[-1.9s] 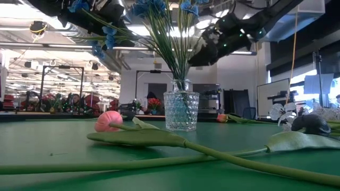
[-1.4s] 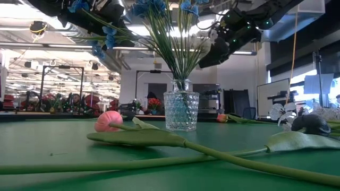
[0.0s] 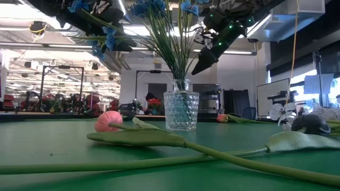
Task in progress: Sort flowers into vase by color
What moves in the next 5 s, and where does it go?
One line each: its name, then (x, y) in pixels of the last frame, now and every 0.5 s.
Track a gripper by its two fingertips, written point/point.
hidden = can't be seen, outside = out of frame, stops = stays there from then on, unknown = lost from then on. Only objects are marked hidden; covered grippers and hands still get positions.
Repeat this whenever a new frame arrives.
robot's left gripper: (132, 50)/(136, 46) (132, 50)/(136, 46) (132, 50)/(136, 46) (132, 51)/(135, 46) (131, 53)/(134, 49) (131, 53)/(134, 49) (131, 53)/(134, 49) (130, 54)/(134, 50) (130, 54)/(134, 50) (128, 57)/(132, 53) (128, 57)/(132, 54)
robot's right gripper: (192, 74)/(195, 72) (200, 76)/(204, 72) (204, 65)/(208, 62) (201, 70)/(204, 68) (200, 68)/(203, 70) (197, 64)/(198, 67) (198, 74)/(202, 74) (202, 72)/(205, 71) (209, 64)/(212, 65) (224, 60)/(228, 60) (260, 46)/(263, 59)

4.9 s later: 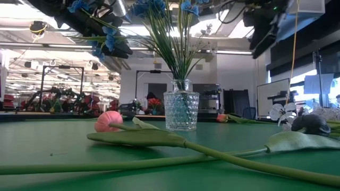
white flower bunch: (317, 119) (317, 119) (317, 119) (317, 119) (313, 99) (307, 74) (277, 32) (241, 8) (221, 11) (209, 19) (202, 20)
robot's right gripper: (251, 48)/(254, 58) (302, 52)/(305, 69) outside outside outside outside (259, 27)/(259, 28) outside (223, 6)/(223, 6) (204, 22)/(204, 23) (197, 23)/(197, 24)

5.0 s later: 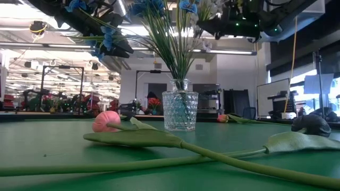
teal glass vase: (181, 106) (181, 106) (181, 106) (181, 106) (174, 103) (185, 109) (197, 114) stops
white flower bunch: (189, 59) (183, 58) (185, 58) (184, 58) (151, 75) (151, 93) (150, 110) (150, 114) stops
white flower bunch: (202, 20) (200, 24) (199, 24) (202, 17) (193, 26) (195, 23) (196, 21) (189, 12) (184, 8) stops
robot's left gripper: (129, 57)/(133, 53) (129, 57)/(133, 53) (128, 57)/(132, 53) (128, 57)/(132, 53) (128, 57)/(132, 53) (128, 57)/(132, 53) (131, 53)/(135, 48) (154, 22)/(156, 17) (174, 31)/(176, 25) (177, 36)/(178, 30) (176, 44)/(177, 42)
robot's right gripper: (197, 23)/(197, 24) (195, 30)/(195, 30) (194, 30)/(194, 30) (196, 21)/(196, 21) (187, 35)/(187, 35) (188, 37)/(188, 37) (191, 29)/(191, 29) (188, 9)/(188, 9) (186, 3)/(186, 3) stops

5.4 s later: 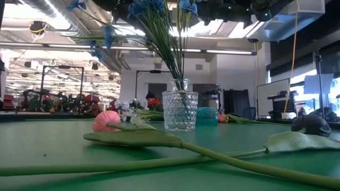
teal glass vase: (199, 115) (199, 115) (199, 115) (199, 115) (199, 115) (195, 114) (187, 103) (182, 81) (171, 58) (173, 53) (182, 44)
white flower bunch: (150, 114) (150, 114) (150, 114) (150, 114) (150, 114) (145, 112) (139, 101) (141, 77) (140, 36) (151, 25) (174, 13)
robot's left gripper: (175, 43)/(176, 43) (161, 23)/(161, 23) (157, 15)/(157, 15) (148, 26)/(148, 25) (148, 25)/(148, 24) (148, 24)/(148, 24) (147, 22)/(147, 22) (138, 2)/(138, 1) outside outside outside
robot's right gripper: (188, 4)/(188, 6) (199, 25)/(199, 32) (198, 75)/(199, 80) (199, 97)/(201, 99) (198, 113)/(201, 113) (200, 121)/(202, 121) (185, 112)/(187, 115) (179, 83)/(181, 88) (165, 57)/(166, 65) (167, 47)/(166, 55) (178, 41)/(177, 48)

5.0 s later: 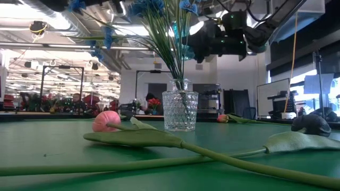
white flower bunch: (174, 13) (173, 11) (173, 11) (173, 12) (171, 12) (167, 13) (162, 14) stops
robot's left gripper: outside outside outside (177, 13)/(177, 13) (178, 23)/(178, 22) (177, 29)/(178, 26) (163, 25)/(166, 18) (157, 31)/(162, 25) (148, 23)/(152, 16) (129, 19)/(133, 13) (113, 25)/(116, 17)
robot's right gripper: (178, 41)/(177, 48) (176, 40)/(176, 47) (175, 40)/(175, 47) (175, 42)/(175, 49) (173, 39)/(174, 46) (172, 42)/(173, 49) (172, 39)/(174, 45) (172, 36)/(174, 42) (172, 36)/(174, 43) (172, 35)/(174, 42) (175, 37)/(177, 44)

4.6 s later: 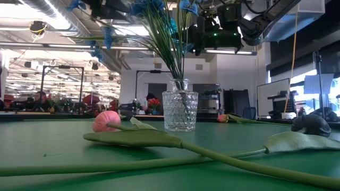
white flower bunch: (159, 14) (160, 14) (163, 10) (166, 9) (168, 8) (166, 11) (165, 13) (165, 14) stops
robot's left gripper: (125, 18)/(129, 12) (115, 24)/(117, 16) (131, 29)/(131, 19) (160, 26)/(161, 16) (170, 23)/(171, 13) (168, 23)/(169, 14) (170, 26)/(170, 16) (170, 27)/(170, 17) (173, 31)/(173, 21) (175, 31)/(176, 23) (175, 32)/(176, 26)
robot's right gripper: (172, 35)/(174, 42) (175, 35)/(176, 42) (175, 29)/(175, 37) (173, 27)/(173, 35) (173, 29)/(172, 38) (172, 39)/(172, 47) (172, 39)/(173, 47) (172, 40)/(173, 48) (172, 42)/(173, 50) stops

